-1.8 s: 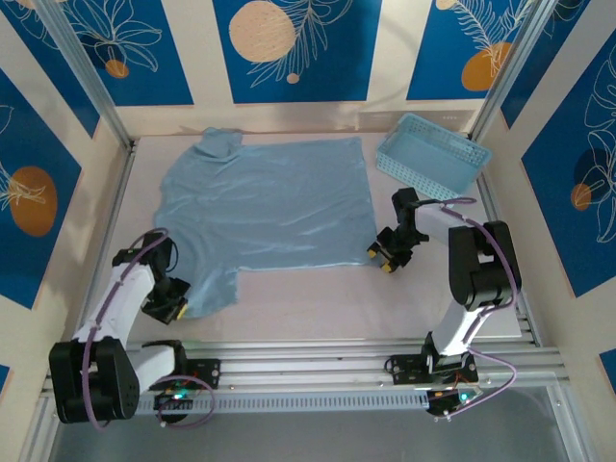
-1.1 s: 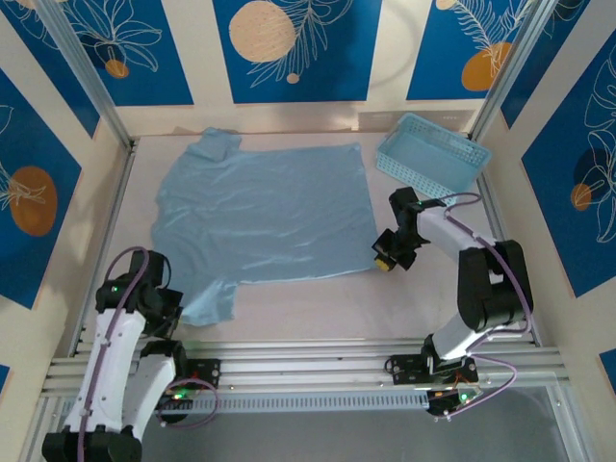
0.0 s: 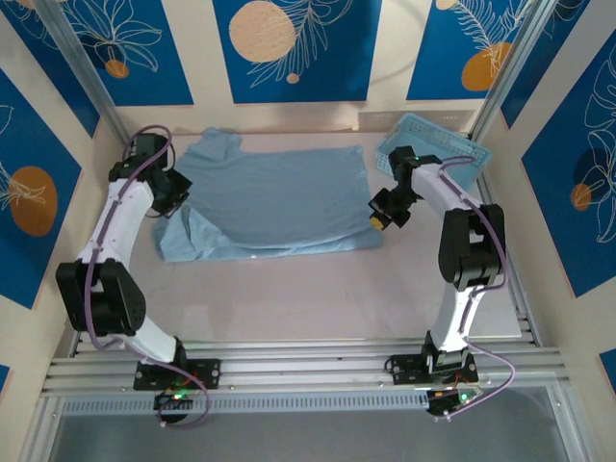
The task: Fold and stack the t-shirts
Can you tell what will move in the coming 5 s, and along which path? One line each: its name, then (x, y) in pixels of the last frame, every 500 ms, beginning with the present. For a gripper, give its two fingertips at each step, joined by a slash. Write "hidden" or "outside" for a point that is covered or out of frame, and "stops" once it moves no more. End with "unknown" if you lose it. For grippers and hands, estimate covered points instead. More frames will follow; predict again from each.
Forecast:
robot's left gripper: (182, 200)/(182, 200) (181, 182)/(181, 182) (177, 173)/(177, 173) (178, 169)/(178, 169) (175, 169)/(181, 165) (146, 219)/(161, 204) (172, 254)/(179, 237) (165, 254)/(171, 238) (162, 252)/(164, 239) (164, 244)/(164, 244) (161, 255)/(161, 255)
robot's right gripper: (375, 225)/(376, 225) (372, 211)/(373, 212) (373, 207)/(373, 207) (373, 203)/(374, 203) (367, 196)/(374, 202) (376, 192)/(389, 203) (374, 226)/(386, 237) (369, 227)/(374, 231) (372, 228)/(373, 228) (374, 228)/(374, 229) (384, 234)/(385, 234)

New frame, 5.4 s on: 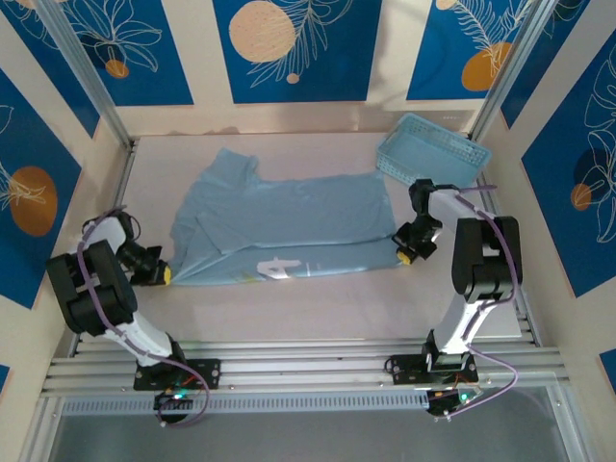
light blue t-shirt: (276, 224) (281, 234) (285, 244) stops
robot's left gripper: (168, 282)/(168, 282) (169, 302)/(169, 302) (159, 275)/(168, 259) (225, 283)/(234, 264) (228, 266)/(229, 263) (235, 240)/(235, 240) (263, 217)/(264, 217) (242, 226)/(259, 223) (201, 282)/(207, 279) (185, 279)/(200, 272) (196, 267)/(199, 266)
robot's right gripper: (404, 259)/(405, 260) (414, 282)/(414, 282) (408, 265)/(423, 277) (368, 237)/(383, 249) (367, 241)/(380, 252) (371, 241)/(382, 250) (371, 230)/(380, 238) (383, 239)/(389, 244) (396, 251)/(396, 251) (394, 238)/(398, 241) (390, 263)/(396, 268)

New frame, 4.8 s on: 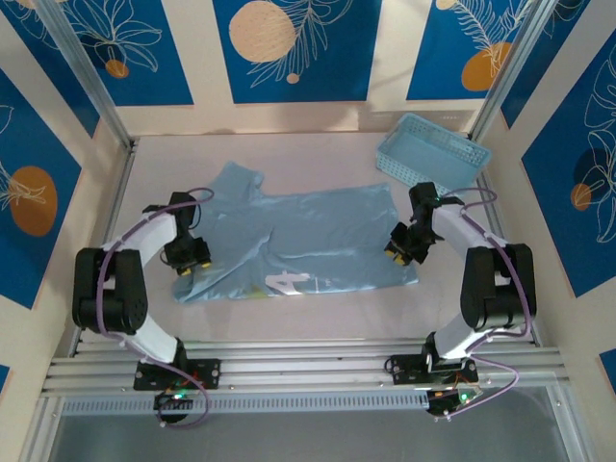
light blue t-shirt: (287, 240) (287, 240) (285, 239) (284, 239) (281, 243) (281, 252) (281, 261) stops
robot's left gripper: (191, 271)/(203, 266) (192, 255)/(192, 255) (175, 257)/(190, 254) (193, 285)/(200, 281) (173, 298)/(178, 294) (162, 315)/(170, 307) (197, 197)/(209, 189) (216, 173)/(228, 166) (226, 182)/(236, 178) (227, 185)/(227, 185) (225, 175)/(225, 175)
robot's right gripper: (390, 254)/(395, 258) (390, 264)/(395, 268) (390, 265)/(396, 269) (389, 265)/(394, 270) (389, 272)/(394, 276) (394, 289)/(401, 295) (379, 203)/(391, 210) (376, 203)/(388, 210) (380, 204)/(392, 210) stops

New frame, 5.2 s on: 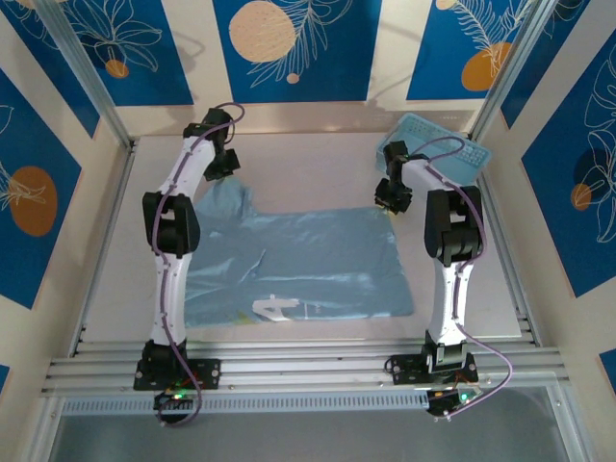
light blue t-shirt: (281, 262) (281, 263) (284, 275) (287, 285) (286, 287) (285, 288) (284, 289) (283, 290) (284, 289) (292, 256) (296, 235)
robot's left gripper: (226, 176)/(226, 176) (218, 186)/(218, 186) (194, 218)/(194, 218) (177, 281)/(177, 281) (176, 303)/(176, 303) (175, 314)/(175, 314) (180, 319)/(180, 318) (177, 318)/(191, 307) (204, 259)/(206, 258) (219, 235)/(220, 235) (203, 214)/(212, 208)
robot's right gripper: (383, 206)/(389, 209) (383, 206)/(384, 207) (391, 217)/(391, 217) (402, 249)/(403, 249) (403, 262)/(404, 263) (405, 271)/(405, 272) (405, 272)/(405, 272) (408, 271)/(420, 277) (376, 261)/(382, 264) (378, 236)/(383, 239) (369, 207)/(379, 212)

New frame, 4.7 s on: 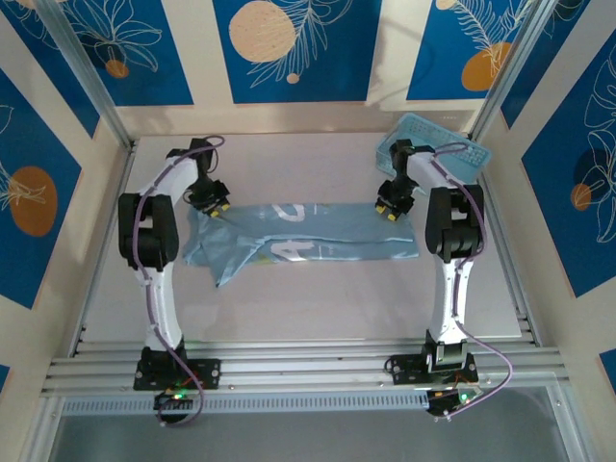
robot's left gripper: (219, 213)/(224, 210) (199, 214)/(208, 209) (199, 220)/(201, 219) (186, 230)/(196, 224) (210, 290)/(218, 283) (217, 296)/(226, 289) (222, 293)/(222, 293) (211, 241)/(211, 241) (197, 247)/(197, 247) (184, 252)/(199, 251) (223, 255)/(227, 252)
robot's right gripper: (381, 213)/(388, 217) (361, 214)/(372, 219) (364, 216)/(375, 221) (359, 218)/(369, 223) (358, 218)/(368, 223) (358, 224)/(369, 228) (358, 223)/(368, 228) (358, 222)/(368, 227) (359, 224)/(368, 228) (361, 223)/(371, 228) (378, 216)/(387, 219)

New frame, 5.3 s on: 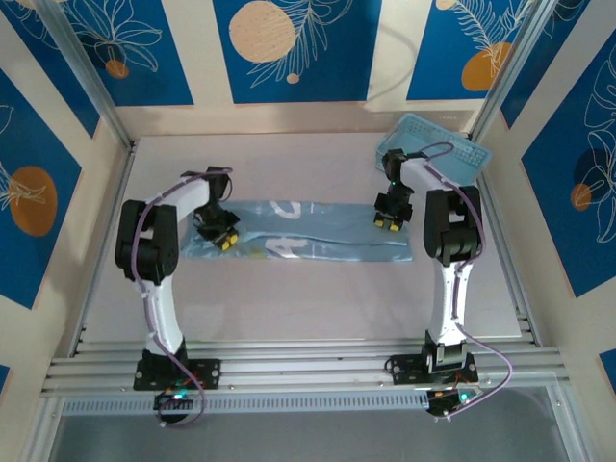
light blue t-shirt: (296, 230) (300, 228) (301, 228) (301, 229) (301, 230) (301, 230) (302, 234) (302, 222) (301, 208) (300, 198) (300, 198)
robot's left gripper: (227, 247)/(231, 245) (260, 178)/(263, 173) (279, 169)/(287, 159) (256, 217)/(266, 209) (266, 321)/(280, 314) (273, 323)/(278, 321) (273, 324)/(273, 324) (273, 296)/(273, 296) (274, 219)/(274, 218) (269, 209)/(280, 200) (253, 254)/(263, 244)
robot's right gripper: (381, 226)/(390, 229) (333, 287)/(344, 292) (305, 282)/(318, 294) (345, 252)/(355, 265) (339, 297)/(353, 307) (335, 308)/(344, 314) (335, 318)/(336, 318) (335, 293)/(335, 294) (324, 215)/(325, 216) (321, 187)/(336, 202) (332, 218)/(349, 232)

